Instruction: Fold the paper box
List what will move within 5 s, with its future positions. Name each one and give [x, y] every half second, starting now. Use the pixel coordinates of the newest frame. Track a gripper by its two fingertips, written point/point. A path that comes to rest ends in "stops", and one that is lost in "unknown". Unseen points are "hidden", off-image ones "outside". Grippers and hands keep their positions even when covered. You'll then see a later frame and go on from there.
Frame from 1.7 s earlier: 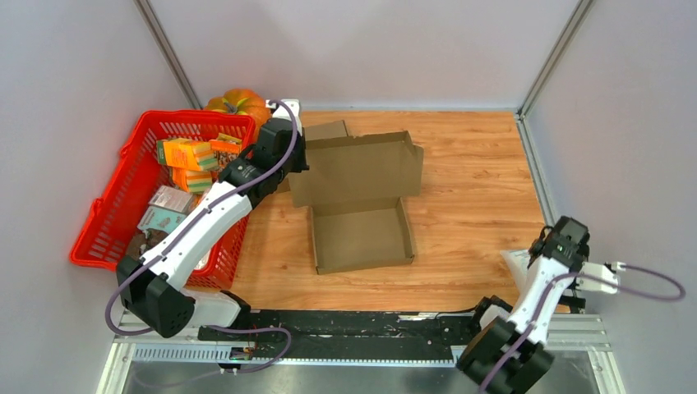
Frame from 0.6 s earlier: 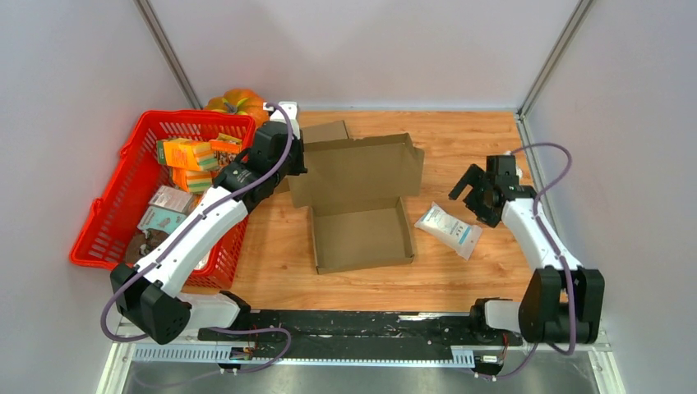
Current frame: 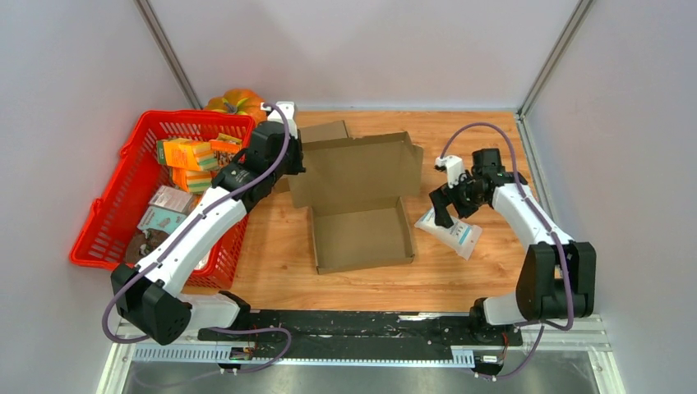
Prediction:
brown cardboard mailer box: [357, 200] [358, 200] [359, 200] [360, 200] [365, 203] [374, 208] [376, 207] [379, 208] [378, 202] [383, 201] [387, 202]
white plastic packet: [449, 230] [449, 230] [449, 230] [440, 229] [406, 234] [363, 247] [365, 247] [369, 245] [367, 237] [368, 225] [372, 223]
robot's left gripper: [302, 155]/[302, 155] [304, 155]/[304, 155] [305, 155]/[305, 155] [305, 156]/[305, 156] [307, 158]/[307, 158] [319, 160]/[319, 160] [297, 167]/[316, 174] [316, 162]/[324, 165] [327, 158]/[327, 158] [334, 158]/[334, 158] [335, 171]/[335, 171]
robot's right gripper: [437, 222]/[458, 207] [435, 229]/[453, 209] [431, 233]/[447, 213] [440, 224]/[449, 213] [378, 215]/[400, 190] [430, 178]/[449, 170] [427, 175]/[427, 174] [428, 172]/[429, 172] [423, 162]/[423, 162] [427, 174]/[430, 175] [430, 196]/[432, 196]

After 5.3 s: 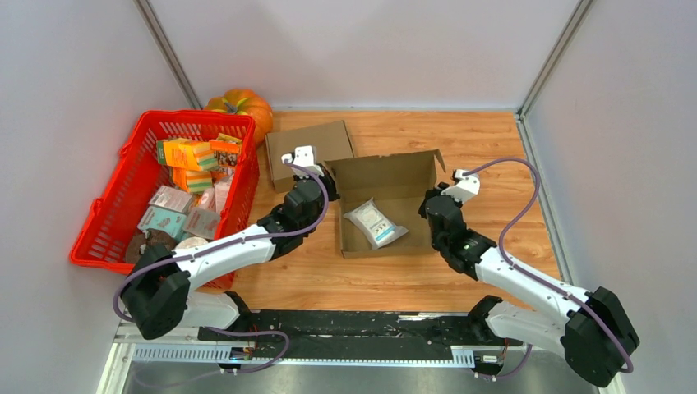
brown cardboard mailer box: [387, 204] [391, 215] [397, 212] [399, 216] [400, 221] [402, 226] [395, 227] [395, 224] [399, 220] [399, 219] [409, 221]
robot's left gripper: [334, 171]/[334, 171] [342, 177]/[342, 177] [346, 186]/[346, 186] [350, 202]/[350, 202] [327, 249]/[339, 256] [375, 231]/[383, 234] [347, 229]/[363, 233] [334, 226]/[348, 225] [341, 222]/[354, 220] [350, 222]/[361, 217] [358, 216]/[363, 211]
robot's right gripper: [428, 192]/[430, 192] [425, 218]/[441, 225] [440, 220]/[466, 229] [392, 178]/[425, 181] [396, 232]/[419, 237] [441, 223]/[461, 235] [435, 229]/[441, 233] [440, 224]/[442, 226] [445, 224]/[446, 226] [445, 224]/[446, 226] [449, 220]/[456, 230]

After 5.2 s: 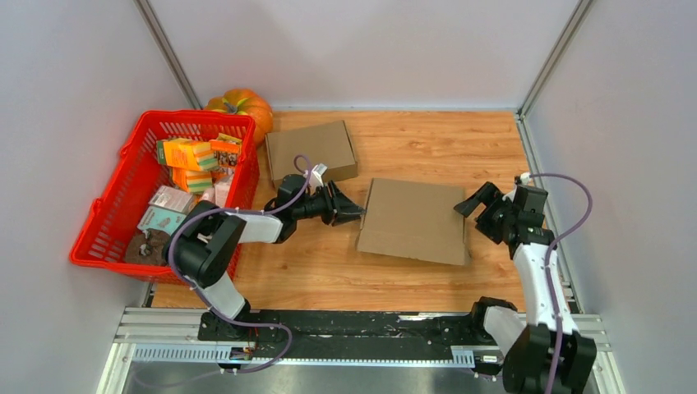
brown cardboard mailer box: [414, 222] [425, 240] [424, 241] [408, 230] [404, 223] [406, 221] [407, 220] [405, 220] [394, 224] [391, 225] [387, 222]
robot's left gripper: [361, 215]/[365, 211] [347, 214]/[356, 209] [361, 216]/[374, 213] [342, 212]/[354, 207] [350, 209]/[360, 203] [359, 205]/[367, 199] [371, 211]/[378, 203] [371, 212]/[378, 204] [351, 219]/[360, 205] [345, 228]/[352, 211] [341, 231]/[348, 213]
robot's right gripper: [455, 207]/[475, 224] [460, 188]/[491, 201] [465, 220]/[473, 229] [452, 211]/[453, 214] [455, 212]/[456, 214] [457, 213]/[458, 215] [458, 213]/[459, 215] [470, 191]/[489, 212] [362, 257]/[382, 225] [374, 251]/[389, 222] [378, 245]/[388, 225]

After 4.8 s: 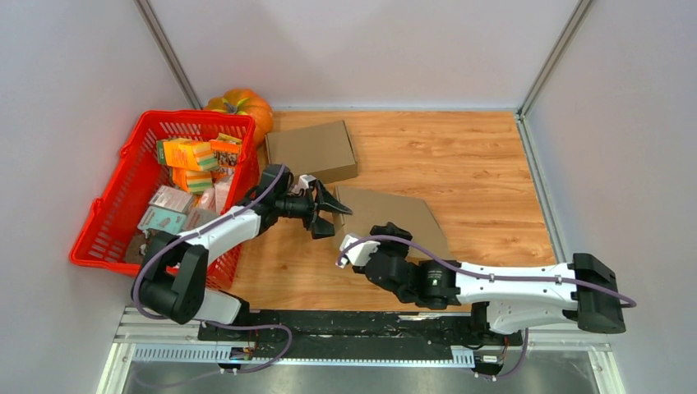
brown cardboard mailer box: [392, 225] [388, 220] [389, 218] [390, 226] [386, 238] [386, 242] stops
robot's left gripper: [344, 231]/[351, 213] [329, 242]/[334, 227] [326, 228]/[330, 208] [306, 221]/[313, 217] [309, 218]/[319, 226] [320, 203]/[331, 211] [331, 211]/[331, 211] stops
robot's right gripper: [378, 245]/[389, 224] [373, 250]/[382, 229] [378, 243]/[388, 224] [384, 238]/[396, 217] [369, 242]/[379, 223] [369, 245]/[380, 228] [369, 246]/[380, 228] [369, 245]/[380, 228] [368, 245]/[380, 228] [368, 241]/[395, 222] [431, 247]/[443, 247]

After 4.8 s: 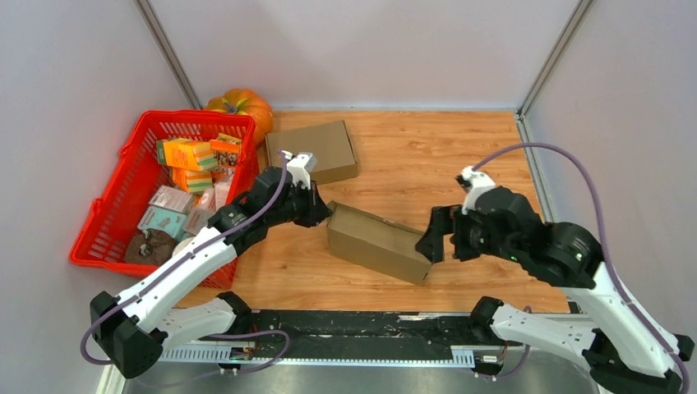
robot's left gripper: [332, 213]/[332, 213] [332, 213]/[332, 213] [332, 213]/[332, 213] [333, 215]/[333, 215] [333, 215]/[333, 215] [334, 217]/[334, 217] [334, 220]/[334, 220] [333, 221]/[333, 221] [333, 222]/[334, 222] [330, 197]/[331, 198] [349, 222]/[349, 222]
robot's right gripper: [415, 245]/[447, 238] [436, 251]/[444, 250] [435, 244]/[455, 243] [445, 252]/[445, 252] [438, 253]/[440, 253] [437, 256]/[438, 256] [419, 251]/[445, 254] [427, 220]/[448, 231] [427, 228]/[436, 233] [422, 226]/[431, 229] [422, 230]/[436, 233]

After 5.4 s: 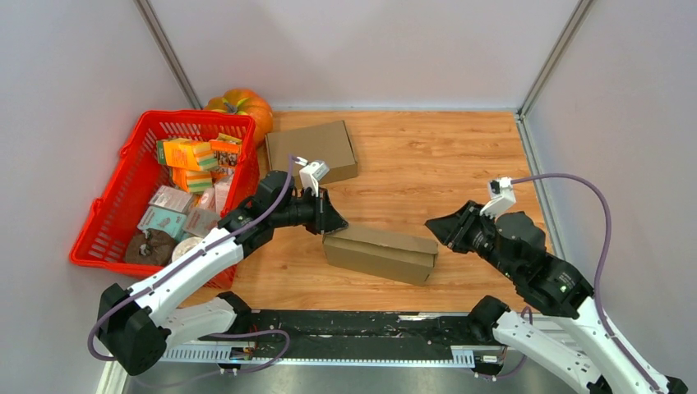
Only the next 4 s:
brown cardboard mailer box: [380, 254] [378, 254] [378, 253] [375, 255] [371, 258] [372, 258] [401, 197] [417, 150] [408, 146]
robot's left gripper: [347, 224]/[347, 224] [346, 225]/[346, 225] [338, 228]/[338, 228] [330, 242]/[330, 242] [306, 261]/[318, 263] [325, 245]/[343, 243] [381, 167]/[397, 166] [375, 138]/[394, 135] [348, 93]/[369, 90]
robot's right gripper: [426, 222]/[430, 223] [419, 230]/[419, 230] [407, 249]/[407, 249] [412, 261]/[413, 261] [411, 294]/[430, 299] [402, 246]/[419, 255] [440, 181]/[456, 196] [436, 119]/[452, 131] [470, 104]/[495, 118]

